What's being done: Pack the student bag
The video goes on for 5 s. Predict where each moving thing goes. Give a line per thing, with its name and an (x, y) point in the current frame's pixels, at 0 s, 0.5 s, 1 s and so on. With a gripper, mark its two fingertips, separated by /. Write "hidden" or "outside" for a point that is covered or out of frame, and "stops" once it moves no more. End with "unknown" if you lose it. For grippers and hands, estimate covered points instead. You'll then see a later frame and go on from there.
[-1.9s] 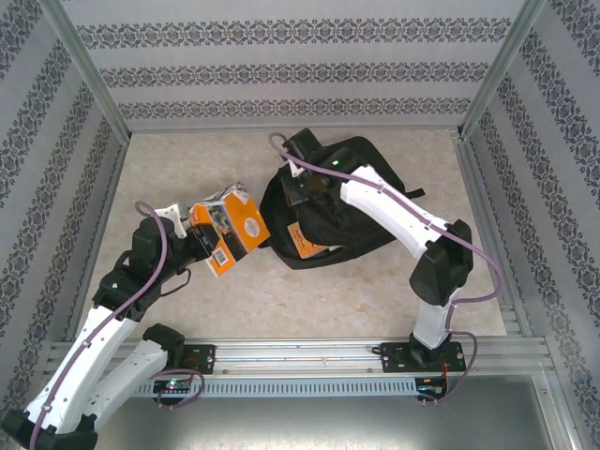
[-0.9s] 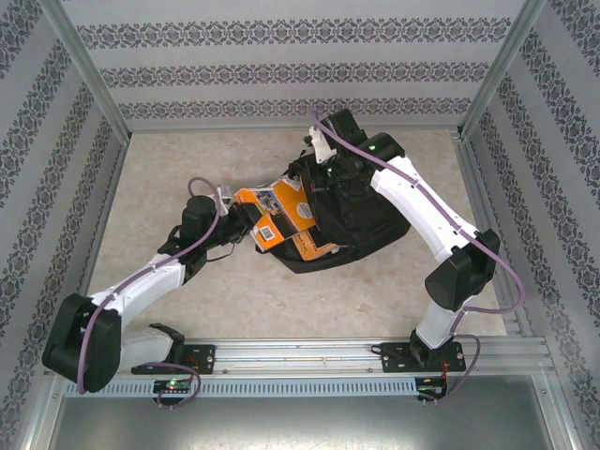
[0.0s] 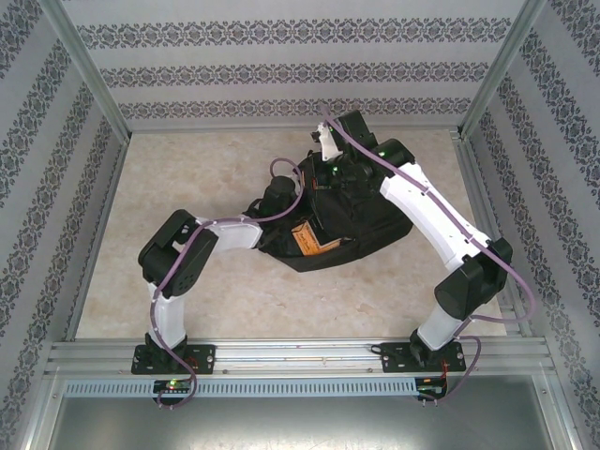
black backpack: (339, 206) (340, 206) (338, 209) (346, 225) stops
robot's left gripper: (329, 199)/(335, 194) (304, 211)/(316, 197) (248, 193)/(262, 182) (258, 216)/(270, 207) (282, 175)/(302, 170) (284, 191)/(303, 189) (292, 189)/(300, 188) (292, 186)/(292, 186) stops
robot's right gripper: (306, 181)/(307, 181) (312, 188)/(313, 188) (316, 223)/(317, 223) (327, 265)/(346, 261) (357, 233)/(374, 236) (356, 229)/(369, 232) (347, 226)/(356, 228) (325, 195)/(331, 197) (315, 174)/(326, 180) (300, 170)/(314, 176) (311, 181)/(312, 181)

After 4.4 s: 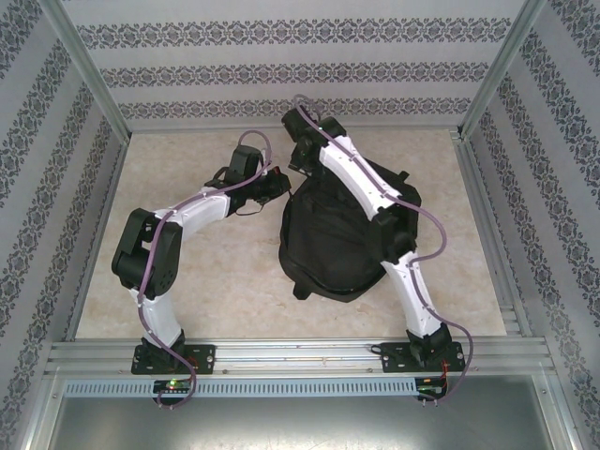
robot's left gripper: (289, 185)/(290, 185) (290, 187)/(290, 186) (286, 191)/(286, 191) (281, 196)/(281, 196) (274, 210)/(274, 210) (272, 203)/(272, 203) (270, 202)/(270, 202) (269, 202)/(270, 202) (269, 203)/(269, 202) (265, 203)/(265, 203) (265, 206)/(265, 206)
robot's right gripper: (302, 169)/(317, 176) (311, 182)/(311, 182) (314, 176)/(314, 176) (325, 164)/(326, 165) (322, 157)/(331, 163) (291, 162)/(304, 166) (281, 182)/(294, 185) (280, 192)/(293, 195) (282, 202)/(284, 202) (292, 185)/(292, 185) (296, 173)/(307, 178)

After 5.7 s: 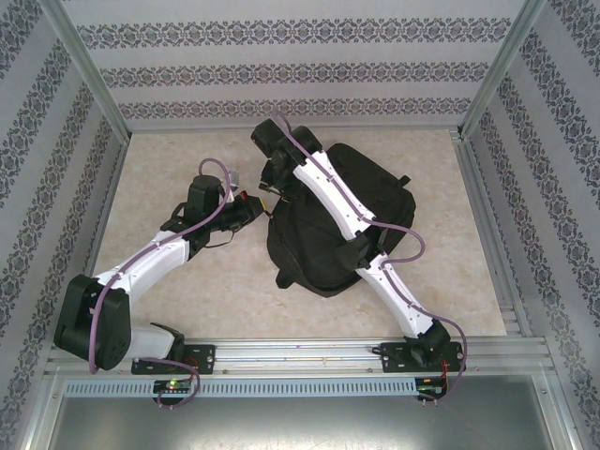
black backpack: (337, 221) (337, 221) (335, 221) (335, 218) (336, 217) (337, 216) (337, 215) (337, 215) (336, 214) (330, 212) (324, 213)
robot's left gripper: (265, 206)/(265, 206) (264, 207)/(264, 207) (264, 207)/(264, 207) (264, 207)/(265, 207) (276, 208)/(277, 208) (277, 216)/(277, 216) (264, 223)/(265, 223) (256, 211)/(258, 210) (265, 185)/(284, 178) (278, 199)/(280, 198) (269, 239)/(278, 233)
robot's right gripper: (271, 191)/(285, 198) (277, 202)/(290, 207) (280, 204)/(281, 205) (287, 193)/(288, 194) (288, 191)/(289, 192) (289, 186)/(290, 187) (285, 158)/(295, 156) (327, 155)/(332, 153) (385, 223)/(406, 231) (370, 208)/(383, 216) (342, 180)/(362, 181)

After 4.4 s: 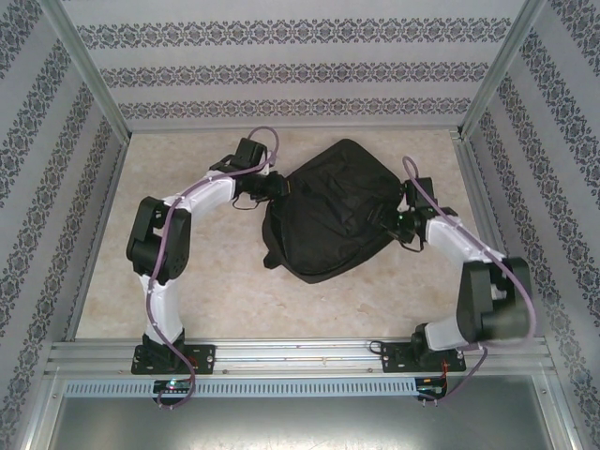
black backpack: (332, 212) (325, 213) (318, 213) (314, 214) (314, 214) (314, 214) (317, 216) stops
robot's left gripper: (281, 193)/(286, 192) (267, 235)/(273, 231) (287, 248)/(293, 244) (267, 252)/(274, 249) (251, 255)/(258, 250) (252, 255)/(259, 250) (262, 250)/(273, 242) (279, 250)/(291, 244) (290, 246)/(290, 246) (289, 246)/(290, 246) (284, 245)/(284, 245)
robot's right gripper: (373, 220)/(387, 229) (344, 177)/(363, 179) (342, 201)/(354, 200) (308, 235)/(318, 235) (292, 234)/(306, 233) (293, 242)/(302, 241) (304, 244)/(305, 244) (304, 247)/(305, 247) (304, 249)/(309, 249) (312, 252)/(312, 252) (324, 268)/(325, 268)

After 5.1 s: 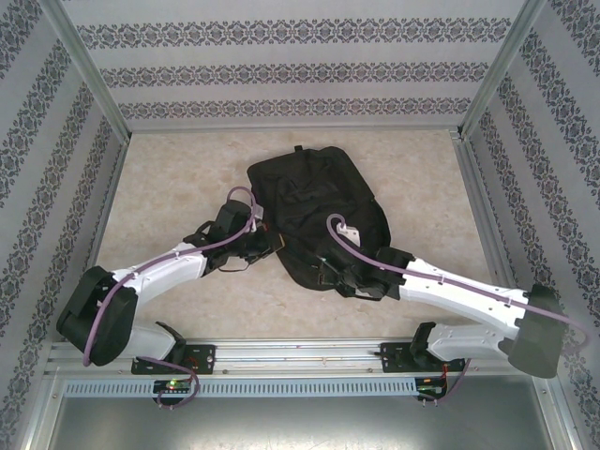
black backpack: (319, 217) (314, 217) (305, 214) (304, 214) (304, 214) (304, 214) (302, 214) (296, 212) (291, 210) (284, 207) (282, 206)
robot's left gripper: (282, 243)/(282, 243) (271, 240)/(271, 240) (241, 231)/(249, 225) (246, 251)/(255, 245) (251, 250)/(261, 244) (257, 254)/(262, 251) (253, 251)/(253, 251) (240, 246)/(240, 246) (228, 236)/(228, 236) (201, 232)/(214, 223) (236, 262)/(246, 251)
robot's right gripper: (327, 267)/(328, 267) (334, 264)/(335, 264) (278, 254)/(279, 254) (272, 255)/(273, 255) (275, 255)/(276, 255) (277, 256)/(277, 256) (294, 265)/(295, 265) (319, 260)/(320, 260) (322, 254)/(322, 254) (274, 252)/(274, 252) (270, 251)/(271, 251)

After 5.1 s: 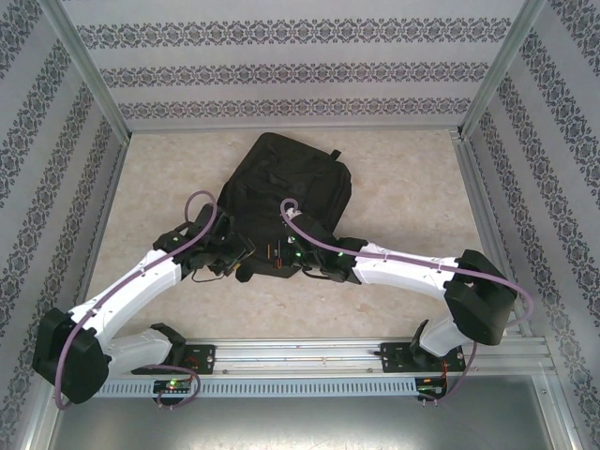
black backpack: (282, 206) (282, 206) (283, 206) (284, 205) (292, 207) (307, 228) (309, 232) stops
robot's left gripper: (240, 261)/(251, 251) (247, 258)/(249, 256) (247, 257)/(247, 257) (248, 258)/(248, 258) (269, 263)/(269, 263) (312, 292)/(312, 292) (294, 273)/(322, 278) (192, 213)/(227, 211) (164, 229)/(196, 224) (171, 206)/(203, 204) (166, 224)/(198, 220)
robot's right gripper: (271, 251)/(271, 251) (277, 253)/(278, 253) (307, 250)/(308, 250) (336, 230)/(336, 230) (335, 217)/(350, 220) (363, 210)/(383, 215) (358, 216)/(389, 218) (380, 200)/(416, 200) (406, 211)/(439, 218) (394, 200)/(426, 202) (391, 201)/(422, 203)

